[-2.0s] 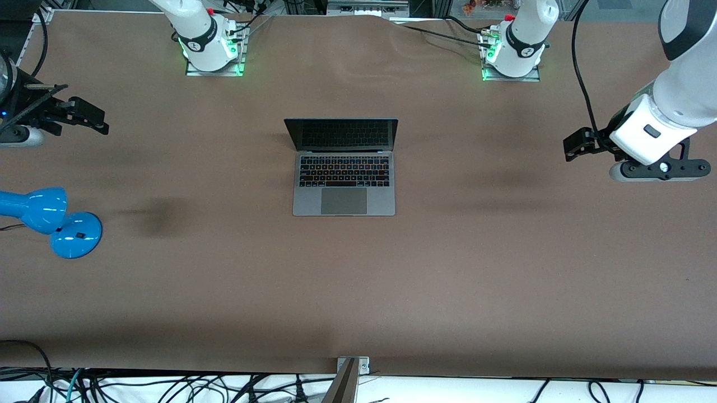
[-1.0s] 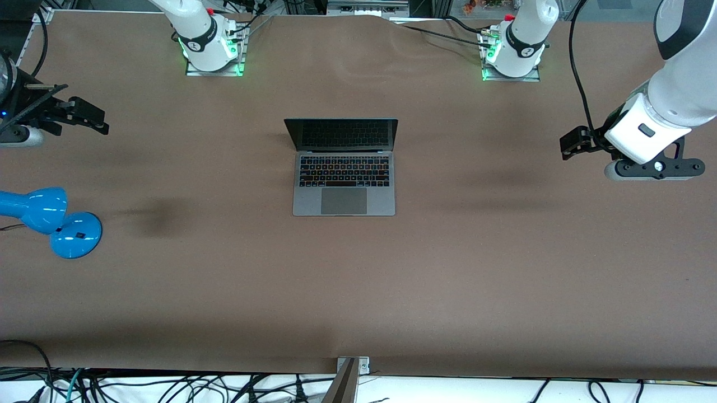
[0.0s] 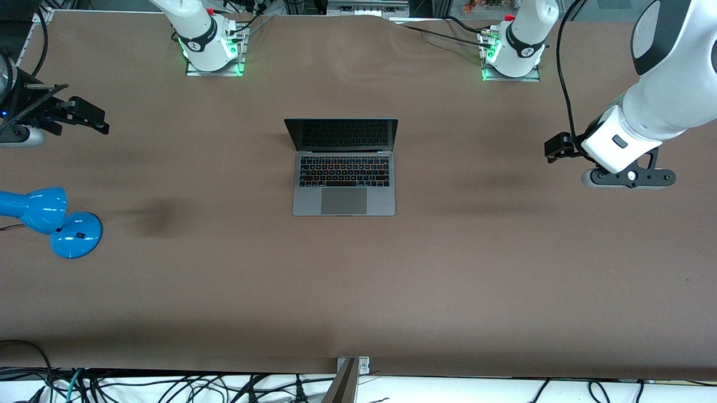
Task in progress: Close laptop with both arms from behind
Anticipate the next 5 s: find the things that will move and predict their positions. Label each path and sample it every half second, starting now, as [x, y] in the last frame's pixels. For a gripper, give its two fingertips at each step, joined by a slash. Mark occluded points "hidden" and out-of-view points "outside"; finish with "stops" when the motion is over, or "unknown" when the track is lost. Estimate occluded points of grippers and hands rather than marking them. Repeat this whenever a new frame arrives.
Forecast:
grey laptop: [343, 167] [343, 167] [343, 167] [343, 167] [343, 167] [343, 167] [343, 167] [343, 169] [343, 175] [343, 180] [343, 182]
robot's left gripper: [550, 159]/[594, 160] [511, 144]/[555, 148] [453, 130]/[493, 134] [412, 116]/[449, 118] [382, 101]/[416, 100] [377, 93]/[386, 91] [376, 102]/[376, 102] [378, 115]/[378, 115] [377, 126]/[378, 126] [378, 139]/[379, 139] [379, 156]/[379, 156]
robot's right gripper: [62, 131]/[106, 131] [64, 128]/[107, 127] [64, 129]/[107, 128] [86, 133]/[128, 128] [183, 136]/[220, 125] [241, 116]/[275, 107] [283, 107]/[305, 104] [299, 111]/[299, 111] [302, 126]/[303, 126] [304, 144]/[304, 144] [297, 162]/[297, 162]

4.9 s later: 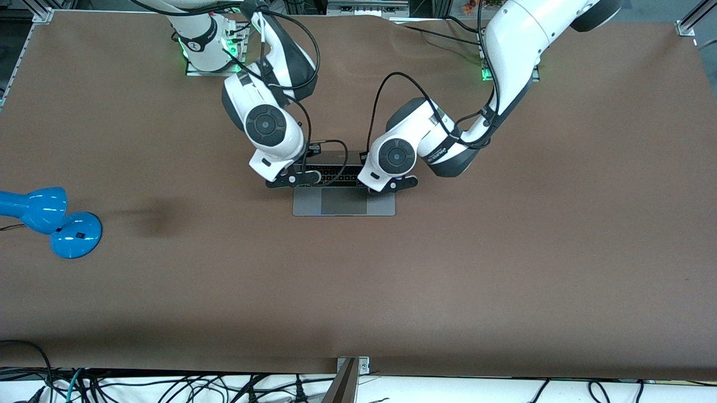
robot's left gripper: [379, 153]/[379, 153] [379, 165]/[380, 165] [378, 173]/[379, 172] [379, 179]/[379, 178] [381, 181]/[381, 181] [376, 184]/[387, 181] [390, 182]/[421, 175] [432, 161]/[470, 154] [500, 150]/[541, 145] [539, 133]/[580, 133] [574, 130]/[617, 137]
robot's right gripper: [299, 157]/[300, 157] [297, 173]/[298, 173] [303, 184]/[303, 184] [305, 191]/[305, 191] [306, 196]/[307, 196] [307, 196]/[307, 196] [288, 197]/[306, 195] [231, 185]/[264, 187] [169, 174]/[205, 181] [113, 180]/[151, 180] [56, 159]/[101, 156]

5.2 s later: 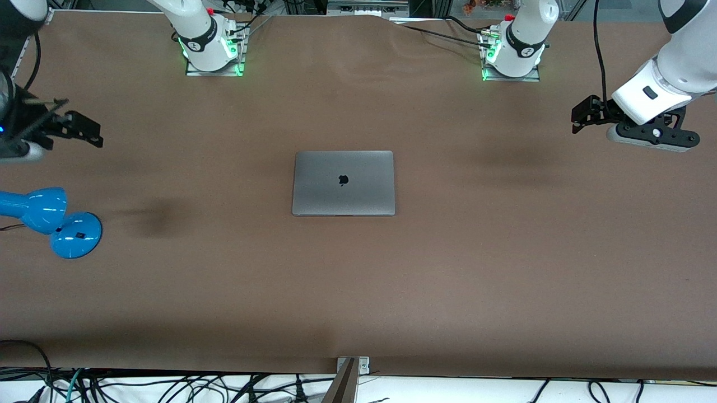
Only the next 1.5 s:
robot's left gripper: [574, 130]/[617, 138] [575, 128]/[619, 136] [585, 123]/[630, 129] [585, 124]/[630, 130]
robot's right gripper: [53, 145]/[99, 143] [53, 122]/[99, 124] [62, 128]/[107, 131] [63, 128]/[108, 131]

